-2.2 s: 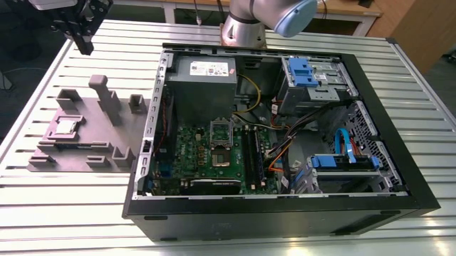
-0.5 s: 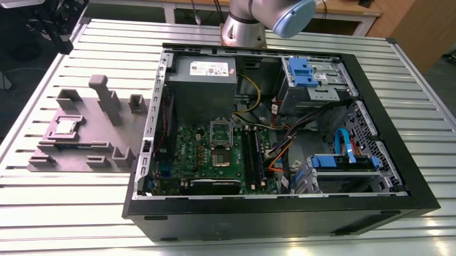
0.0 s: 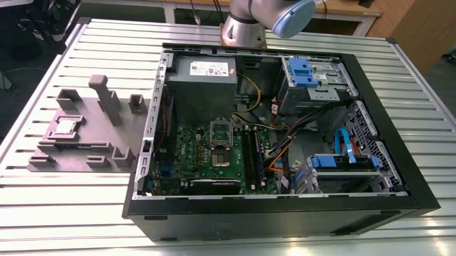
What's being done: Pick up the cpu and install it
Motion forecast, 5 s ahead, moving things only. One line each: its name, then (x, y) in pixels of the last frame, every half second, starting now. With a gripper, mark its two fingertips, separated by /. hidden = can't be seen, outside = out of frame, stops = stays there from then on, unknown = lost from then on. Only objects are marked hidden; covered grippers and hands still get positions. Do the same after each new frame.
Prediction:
gripper: (59, 53)/(59, 53) (53, 53)/(53, 53) (48, 53)/(47, 53) (46, 53)/(45, 53) (46, 53)/(45, 53) (43, 53)/(42, 53) (35, 53)/(34, 53) (27, 53)/(27, 53) (19, 52)/(19, 52) (14, 52)/(14, 52) (14, 52)/(13, 52)

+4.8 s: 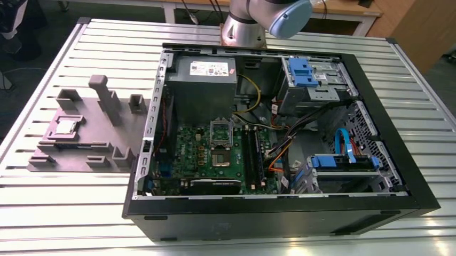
gripper: (14, 52)/(13, 52) (14, 52)/(13, 52) (14, 52)/(13, 52) (14, 52)/(13, 52) (16, 53)/(11, 52) (22, 53)/(4, 51) (28, 52)/outside (29, 52)/outside (30, 52)/outside (32, 55)/outside (32, 55)/outside

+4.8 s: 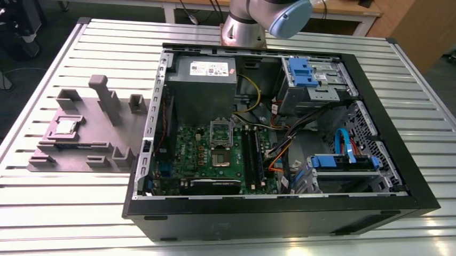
gripper: (32, 55)/outside (32, 55)/outside (32, 55)/outside (33, 56)/outside (35, 60)/outside (37, 64)/(1, 64) (39, 69)/(4, 68) (41, 73)/(7, 73) (43, 76)/(9, 76) stops

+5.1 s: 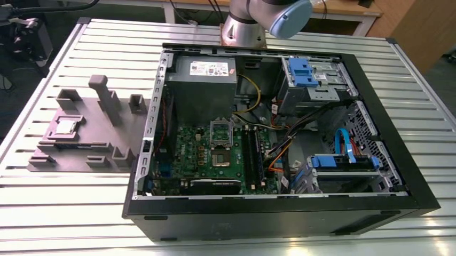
gripper: (44, 77)/(10, 77) (45, 79)/(12, 79) (50, 83)/(12, 83) (52, 88)/(12, 88) (54, 92)/(15, 92) (57, 96)/(18, 96) (57, 96)/(18, 96) (57, 96)/(18, 97) (57, 97)/(18, 97) (58, 99)/(20, 99) (60, 103)/(22, 103)

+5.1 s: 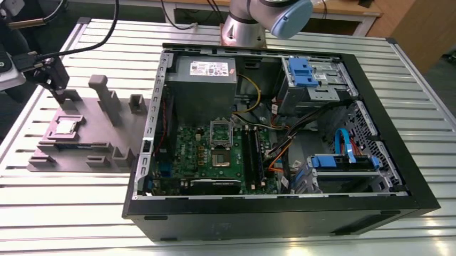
gripper: (61, 103)/(23, 104) (64, 106)/(26, 107) (66, 109)/(29, 110) (68, 112)/(32, 113) (70, 114)/(34, 115) (71, 116)/(36, 117) (73, 118)/(38, 119) stops

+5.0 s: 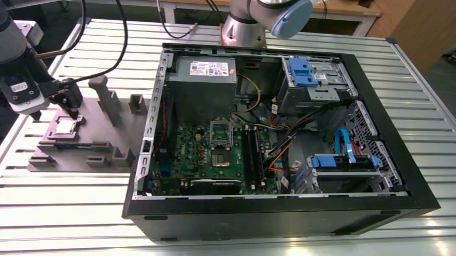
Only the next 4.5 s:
gripper: (75, 119)/(40, 121) (77, 121)/(43, 122) (79, 124)/(46, 125) (81, 126)/(49, 127) (83, 128)/(51, 129) stops

